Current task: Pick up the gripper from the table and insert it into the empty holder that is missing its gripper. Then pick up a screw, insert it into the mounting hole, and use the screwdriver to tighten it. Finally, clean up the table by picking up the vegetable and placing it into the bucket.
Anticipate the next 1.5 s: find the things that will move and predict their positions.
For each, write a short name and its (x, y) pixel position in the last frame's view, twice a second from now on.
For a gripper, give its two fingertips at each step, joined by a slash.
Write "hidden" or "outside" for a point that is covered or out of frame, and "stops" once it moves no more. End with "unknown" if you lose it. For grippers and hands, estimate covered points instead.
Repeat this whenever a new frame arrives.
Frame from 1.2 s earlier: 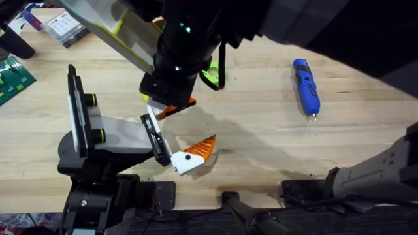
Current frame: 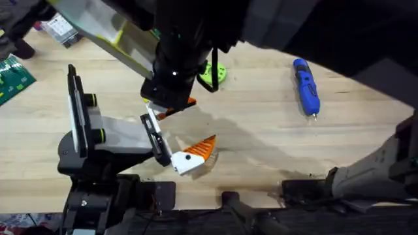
right gripper: (163, 97)/(170, 82) (163, 102)/(169, 84) (160, 116)/(176, 71) (157, 124)/(181, 61)

